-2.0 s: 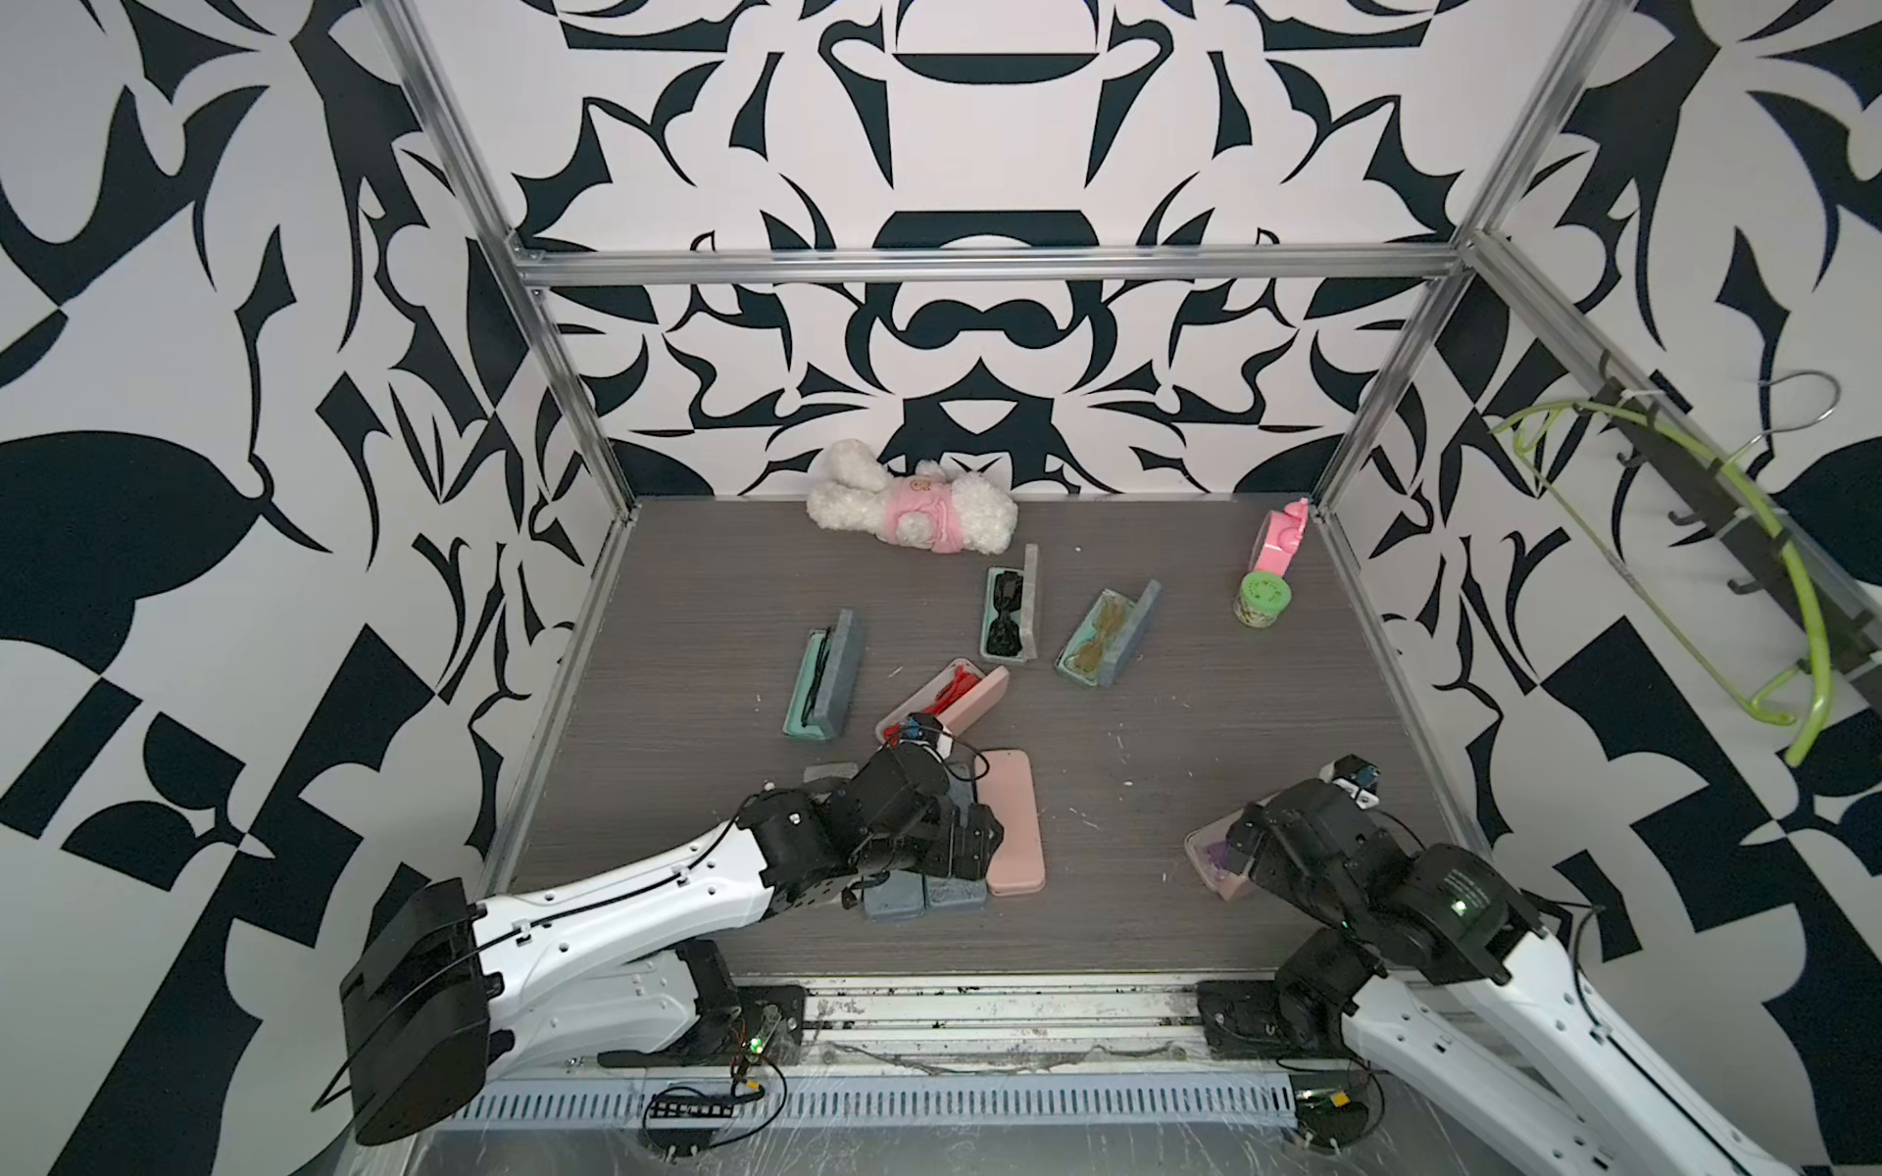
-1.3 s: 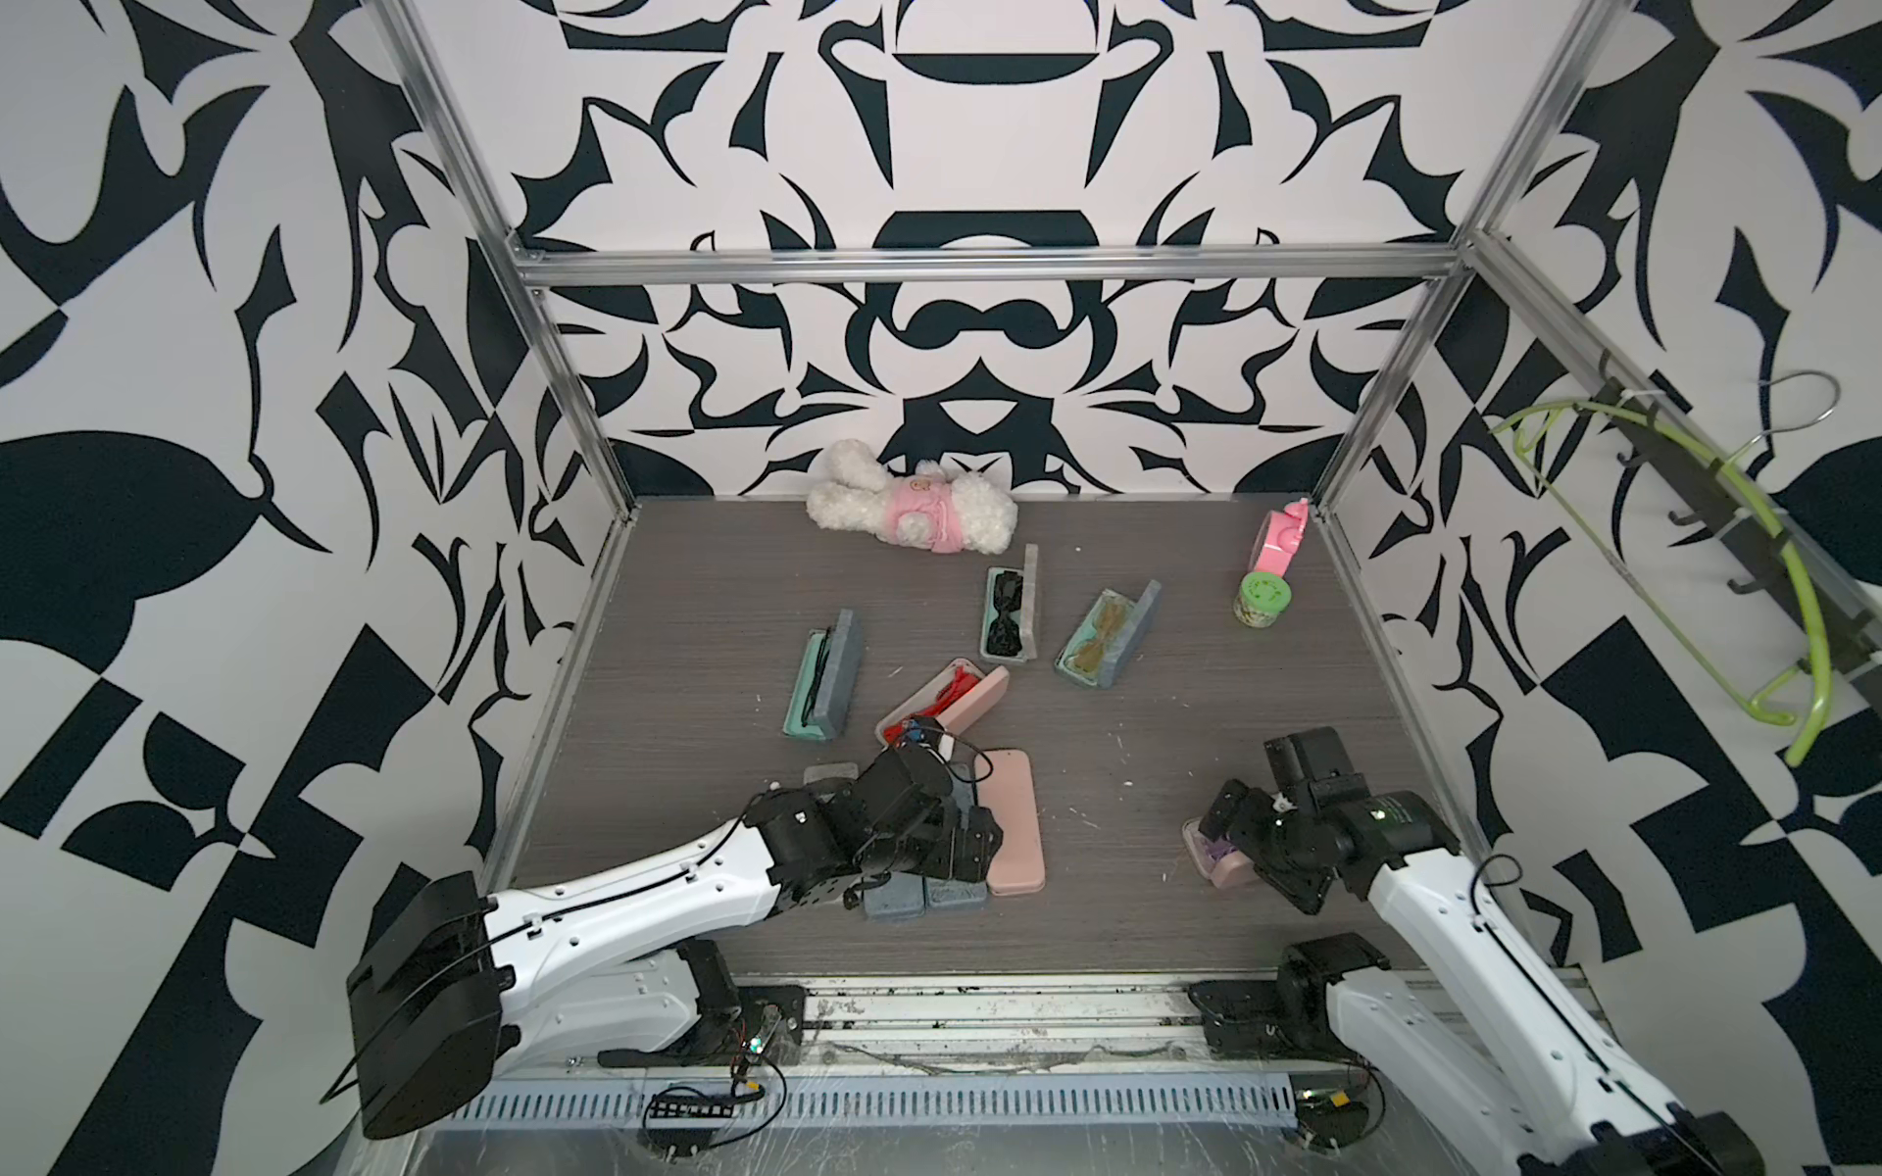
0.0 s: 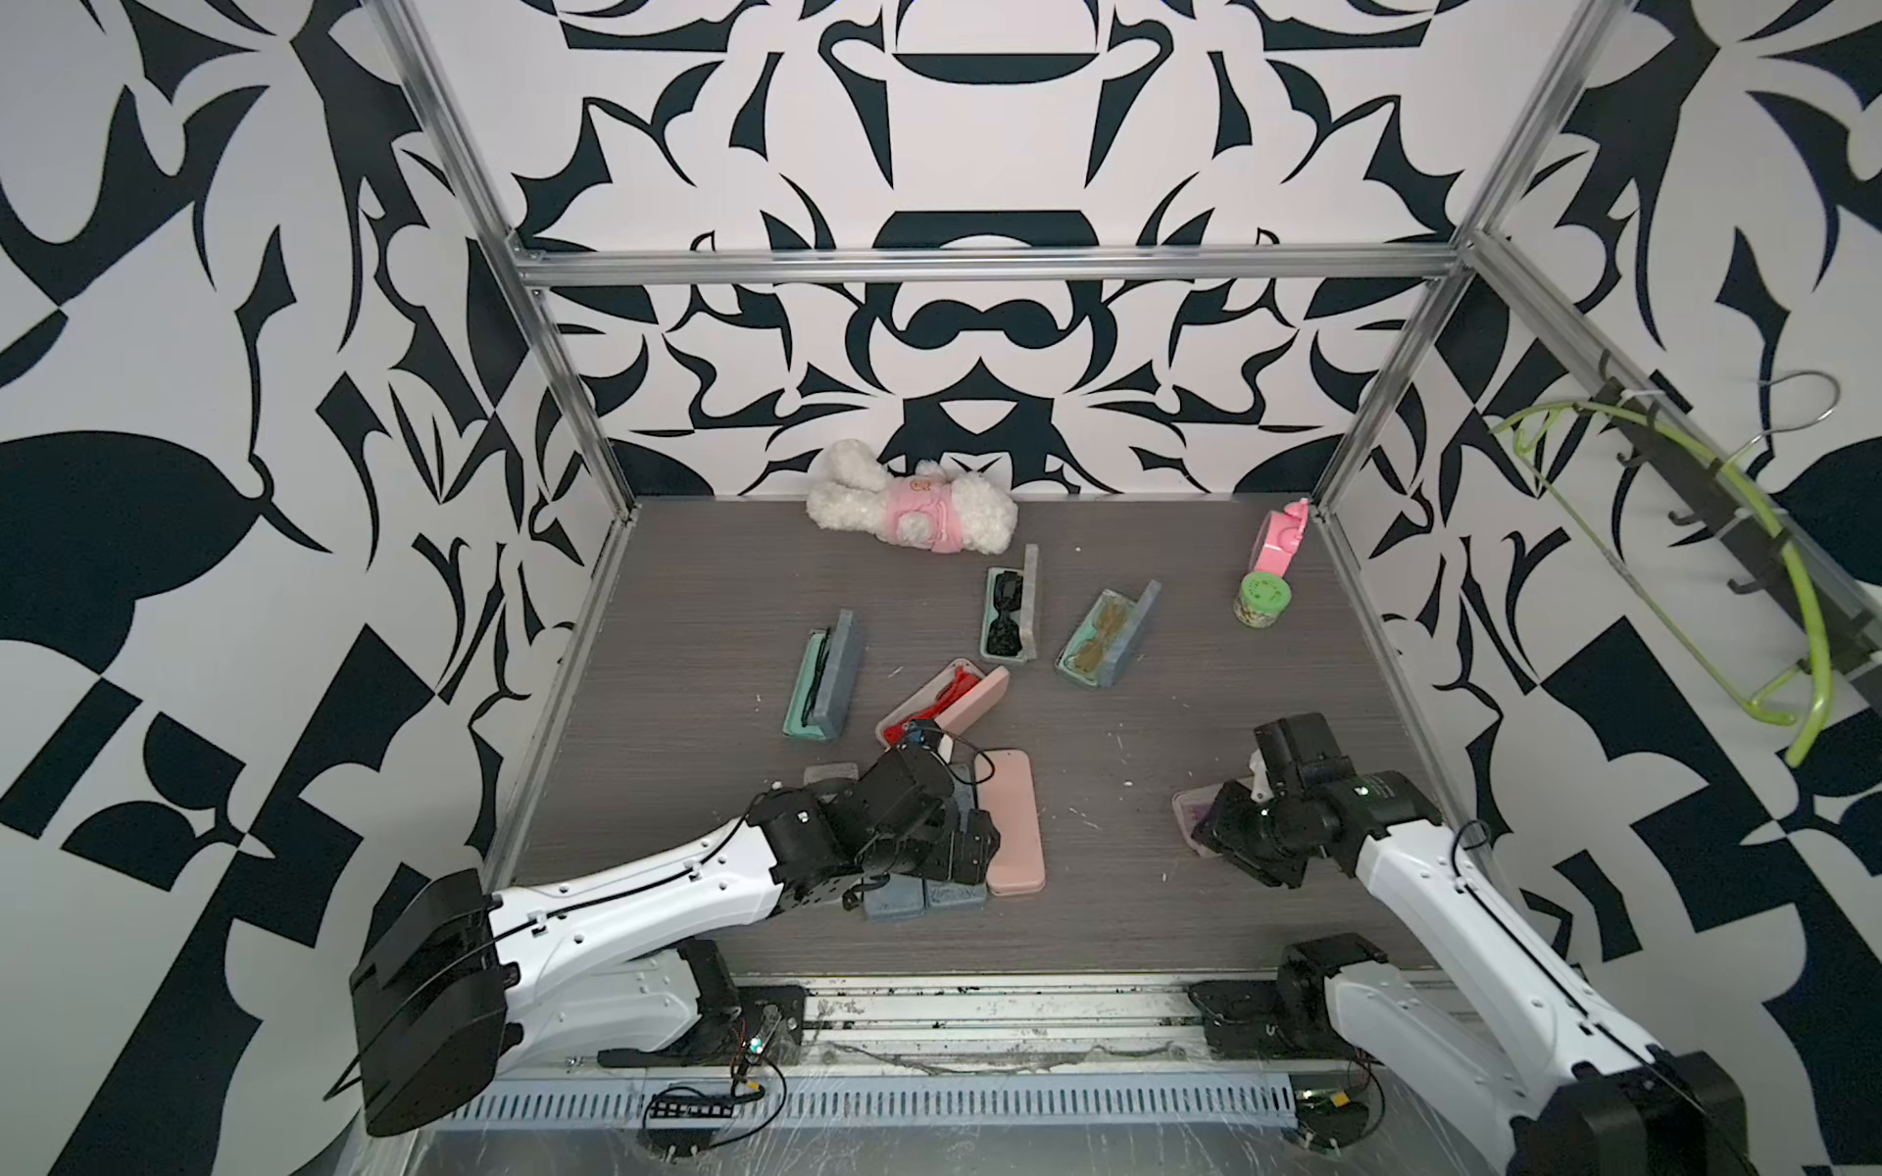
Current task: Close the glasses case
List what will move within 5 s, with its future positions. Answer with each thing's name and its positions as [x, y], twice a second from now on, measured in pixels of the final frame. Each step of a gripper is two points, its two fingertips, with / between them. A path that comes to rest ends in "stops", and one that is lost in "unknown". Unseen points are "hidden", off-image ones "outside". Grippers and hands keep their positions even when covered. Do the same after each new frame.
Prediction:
pink case with purple glasses: [1220, 820] [1220, 818] [1220, 815] [1219, 811] [1209, 800] [1182, 792] [1147, 793] [1119, 798] [1101, 801] [1083, 804] [1076, 806]
right gripper: [1200, 826]/[1229, 853] [1208, 808]/[1240, 844] [1217, 789]/[1251, 835] [1222, 789]/[1249, 828] [1218, 797]/[1235, 821] [1195, 800]/[1207, 816] [1166, 802]/[1173, 817] [1141, 806]/[1147, 820] [1120, 806]/[1126, 820] [1099, 806]/[1105, 820] [1088, 798]/[1097, 818]

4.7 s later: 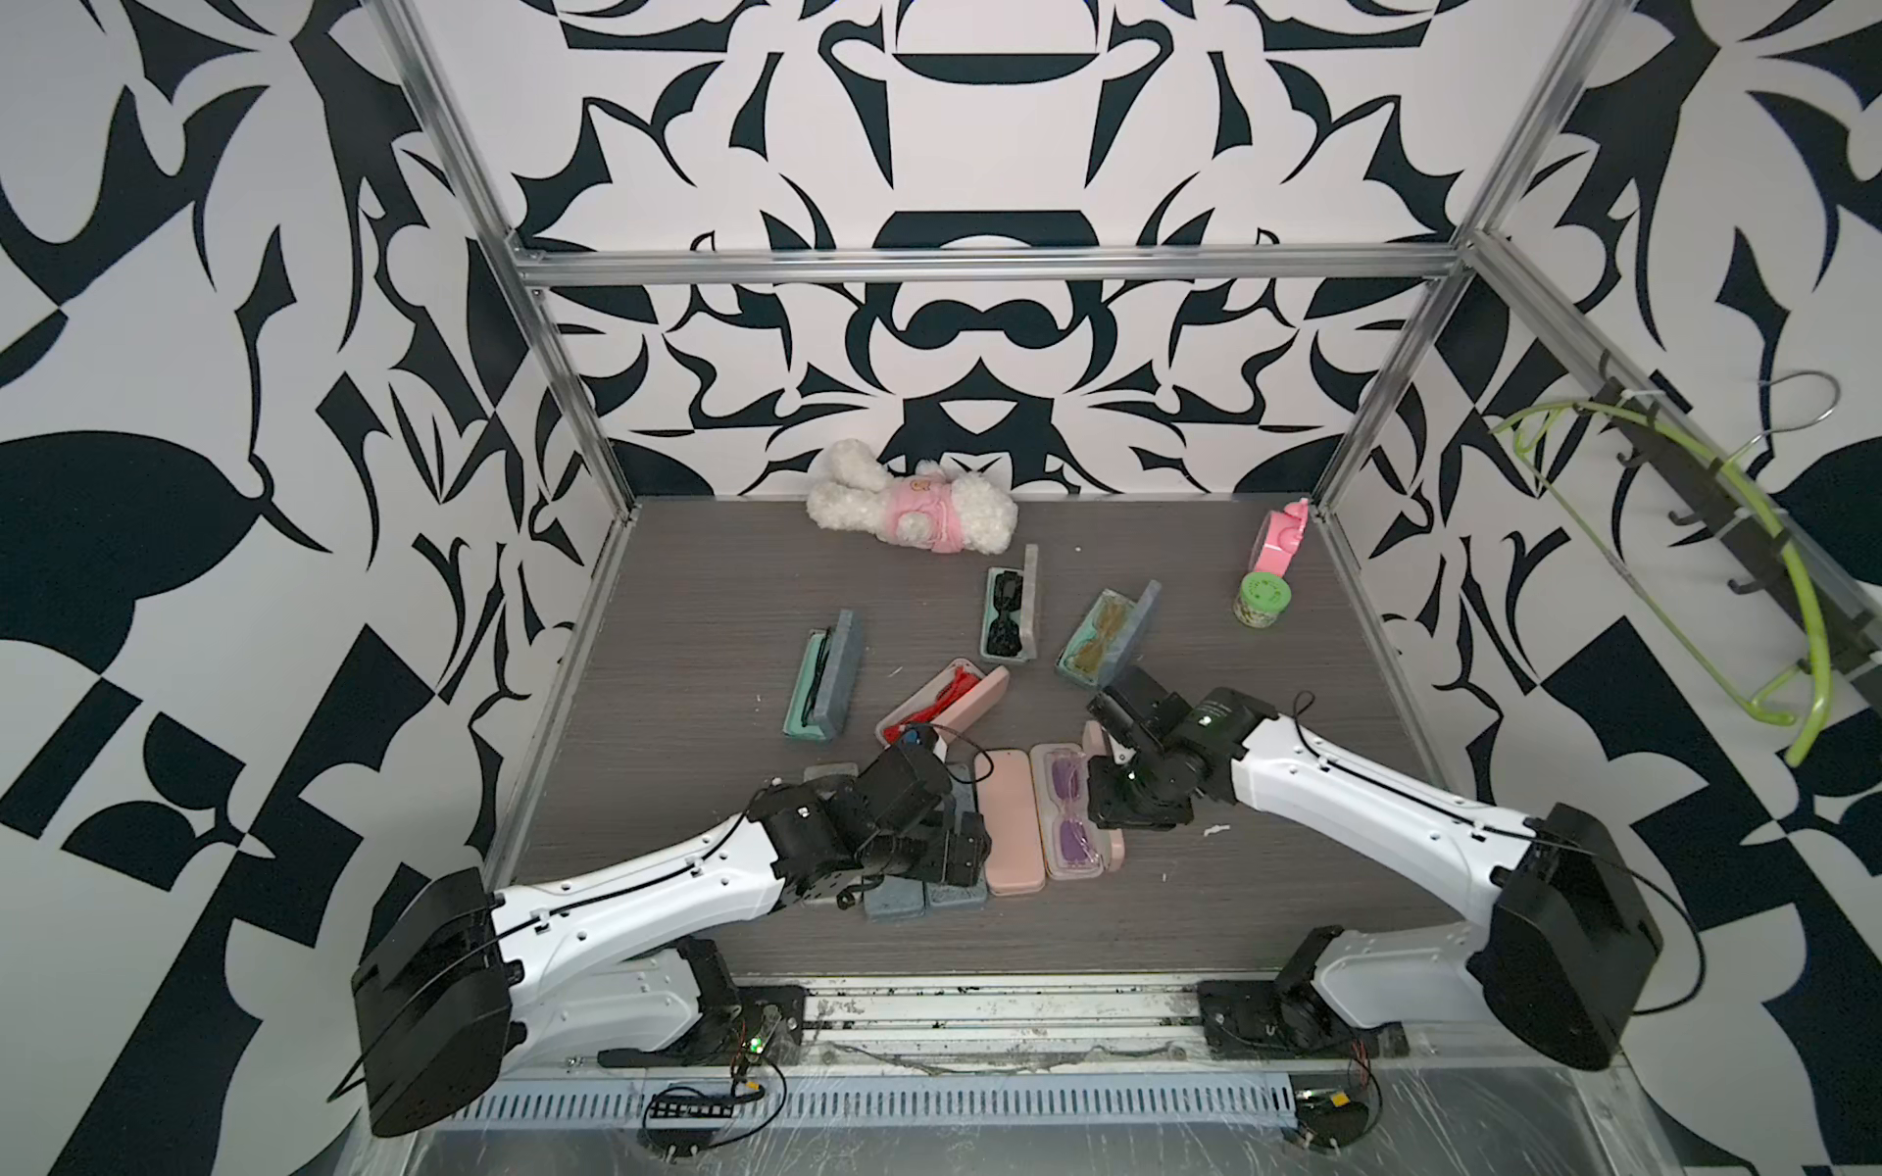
left gripper: [976, 876]/[988, 838] [981, 874]/[992, 834] [993, 866]/[1004, 825] [1002, 856]/[1013, 818] [995, 847]/[1007, 817] stops
right gripper: [1091, 806]/[1097, 820] [1087, 793]/[1097, 816] [1085, 779]/[1099, 804] [1094, 770]/[1105, 788] [1102, 770]/[1111, 782] [1103, 779]/[1109, 788] [1103, 787]/[1109, 796] [1097, 792]/[1102, 799] [1085, 794]/[1091, 802] [1068, 801]/[1074, 810] [1062, 803]/[1070, 814]

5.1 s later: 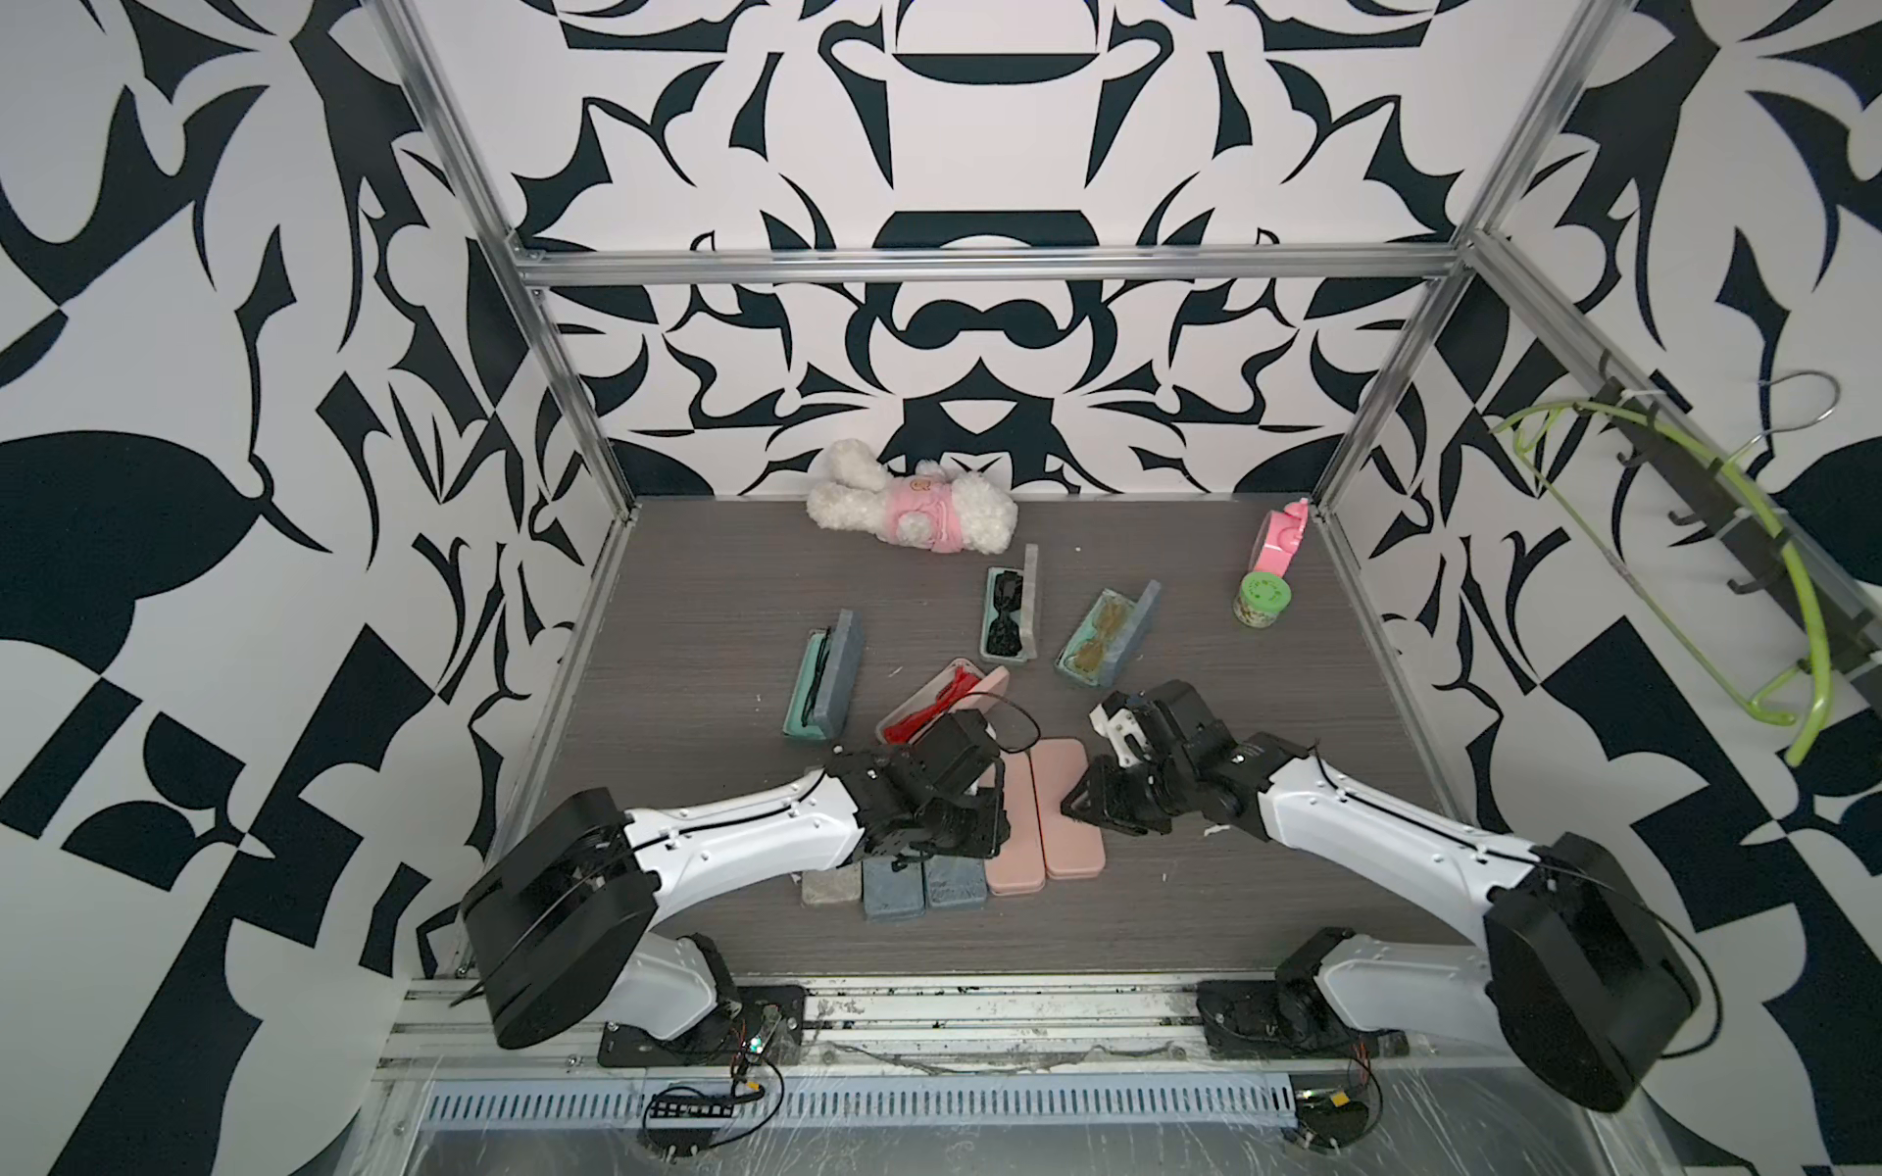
teal-lined blue case with yellow glasses: [1109, 635] [1109, 635] [1109, 635] [1109, 636] [1110, 640] [1112, 646] [1122, 656] [1141, 683] [1146, 730] [1144, 771] [1143, 790]
left gripper: [1000, 841]/[1006, 823] [988, 820]/[1020, 767] [965, 829]/[988, 775] [954, 838]/[974, 782] [950, 844]/[970, 788] [949, 847]/[969, 791] [948, 854]/[969, 798] [950, 858]/[971, 802] stops
right gripper: [1062, 803]/[1070, 814] [1118, 682]/[1153, 714] [1102, 633]/[1139, 658] [1106, 627]/[1135, 647] [1120, 639]/[1136, 655] [1123, 650]/[1138, 661] [1132, 664]/[1146, 673] [1148, 696]/[1163, 705] [1155, 745]/[1170, 754] [1153, 790]/[1167, 799] [1152, 810]/[1167, 819]

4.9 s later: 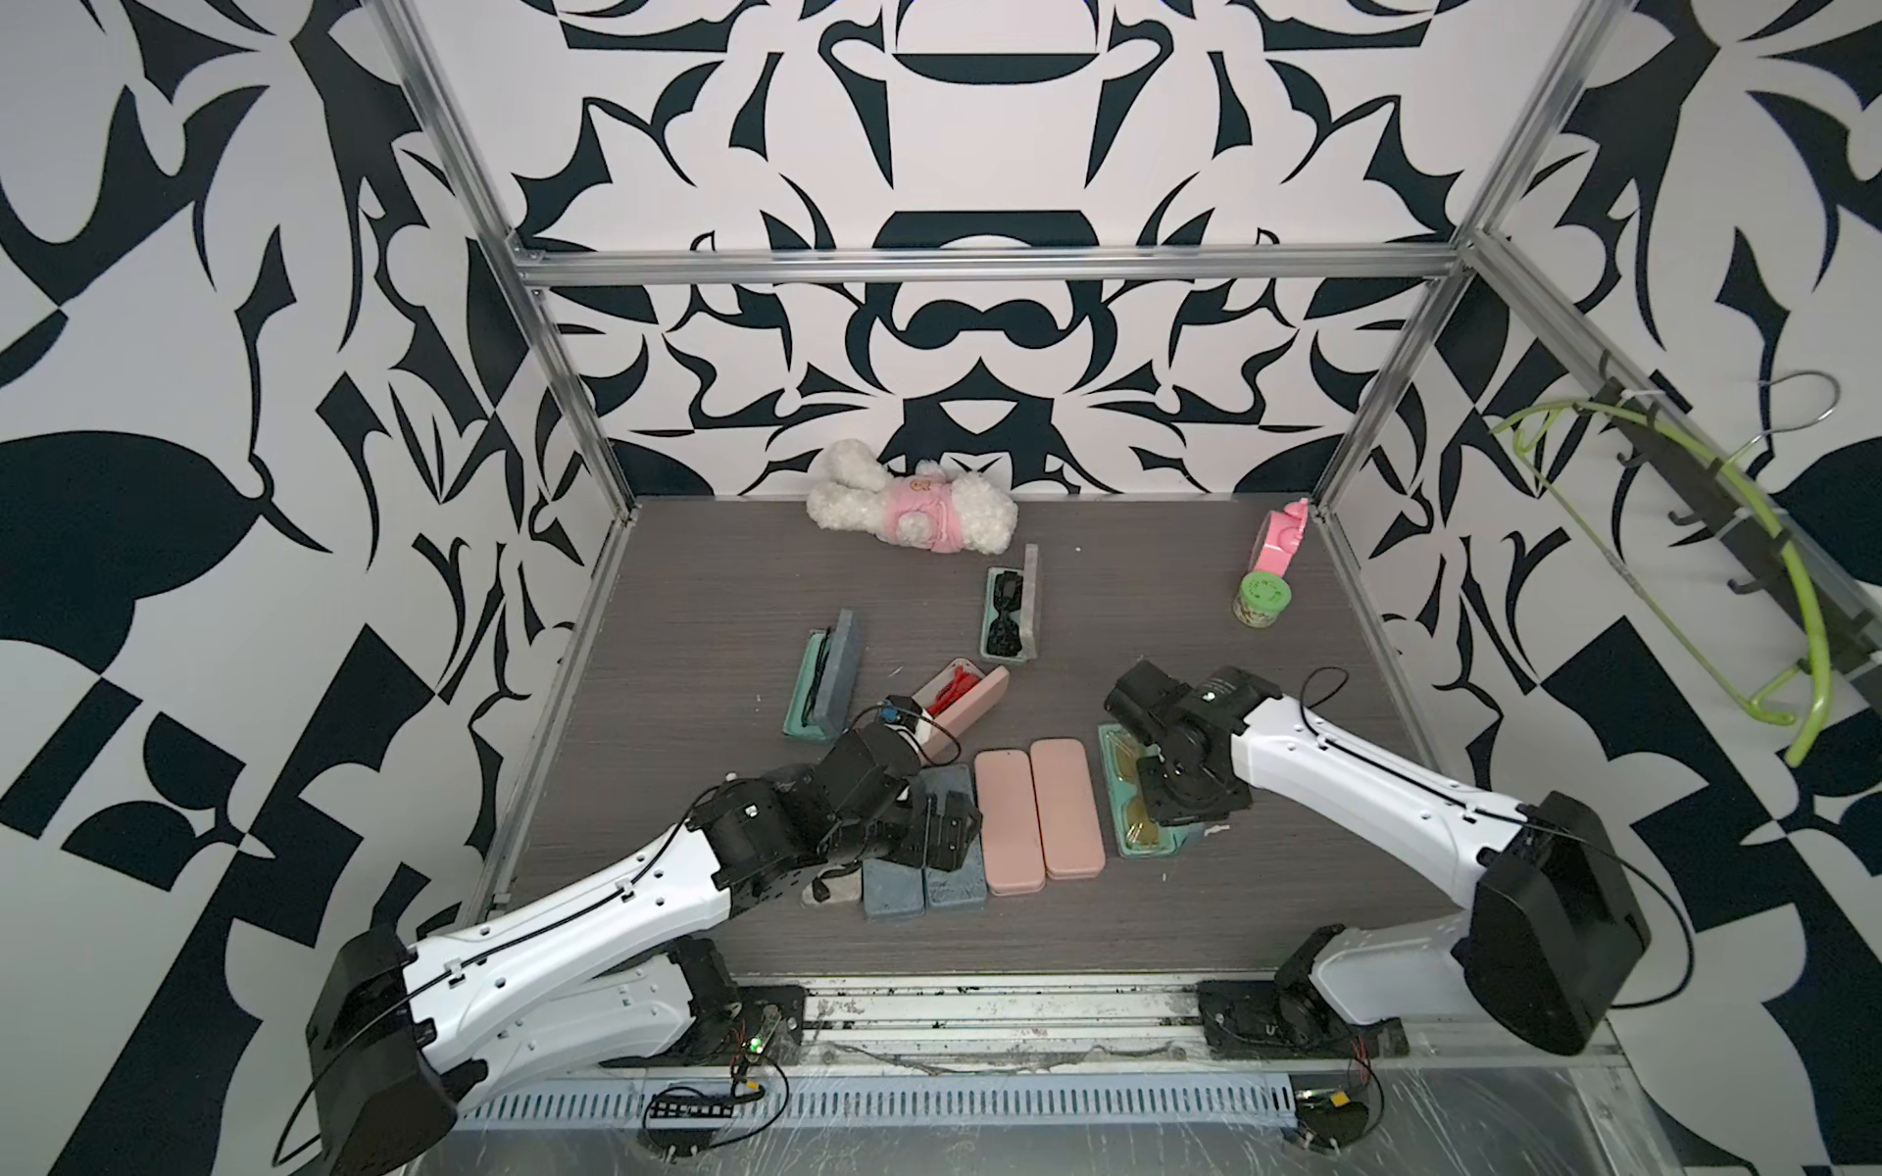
left gripper: [959, 867]/[979, 811] [960, 867]/[980, 812] [961, 867]/[981, 814] [964, 866]/[985, 814] [979, 861]/[1002, 814] [1013, 847]/[1037, 805] [1052, 820]/[1079, 785] [1050, 803]/[1076, 776] [1038, 801]/[1062, 778] stops

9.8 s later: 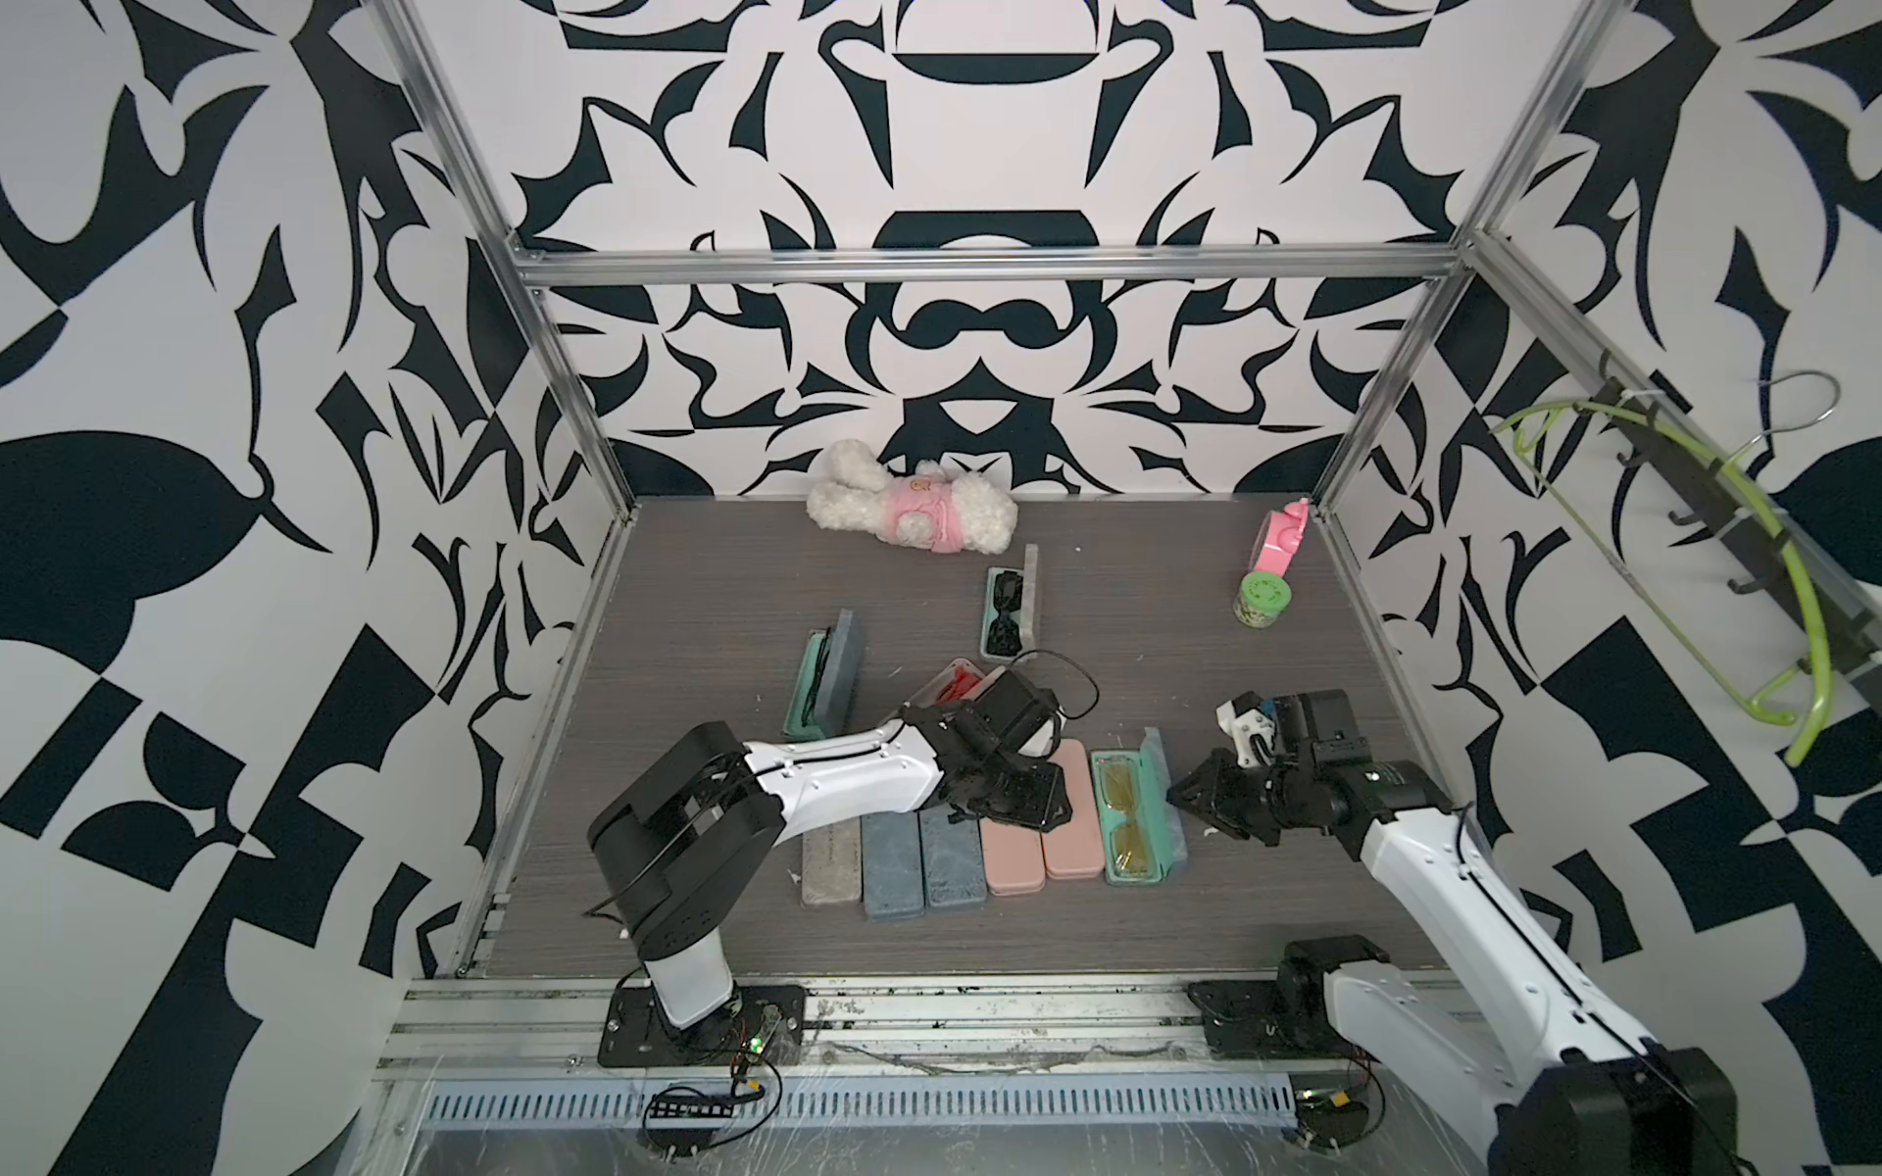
right gripper: [1165, 791]/[1170, 800] [1163, 792]/[1169, 801] [1162, 793]/[1168, 802] [1162, 794]/[1167, 803] [1162, 794]/[1167, 803] [1162, 796]/[1166, 804] [1159, 797]/[1165, 806] [1159, 797]/[1162, 806] [1147, 798]/[1152, 807] [1130, 804]/[1136, 813] [1115, 782]/[1126, 797]

